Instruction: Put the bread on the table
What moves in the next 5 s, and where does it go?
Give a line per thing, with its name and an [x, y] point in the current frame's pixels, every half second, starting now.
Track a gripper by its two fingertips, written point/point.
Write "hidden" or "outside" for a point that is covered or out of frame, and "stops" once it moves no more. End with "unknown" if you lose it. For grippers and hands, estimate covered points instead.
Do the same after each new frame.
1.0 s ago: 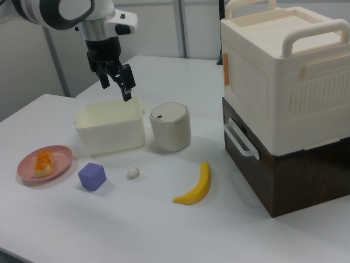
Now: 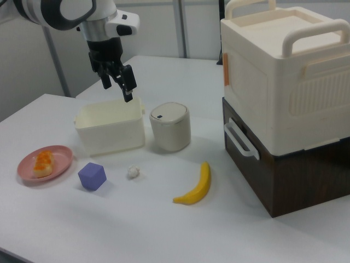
gripper: [129, 100]/[109, 88] [128, 100]/[109, 88] [129, 100]/[110, 89] [129, 101]/[109, 93] [110, 115]/[89, 113] [76, 124]/[54, 127] [48, 146]/[25, 154] [51, 162]/[29, 171] [46, 159]/[24, 168] [54, 160]/[34, 169] [49, 166]/[42, 169]

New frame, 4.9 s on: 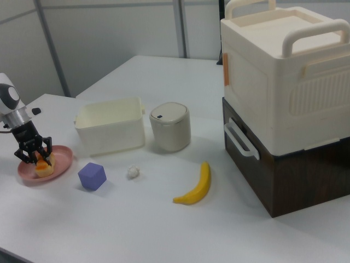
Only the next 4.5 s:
bread with orange topping: [45, 163] [65, 145] [86, 127] [102, 148] [117, 172] [124, 187] [122, 194] [121, 198] stops
gripper: [50, 166]/[41, 170] [51, 149]/[47, 151] [87, 130]/[84, 131] [112, 159]/[109, 160] [121, 180]/[118, 180] [130, 188]/[121, 188] [137, 183]/[115, 185] [147, 158]/[127, 155] [144, 100]/[124, 90] [135, 90]/[113, 81]

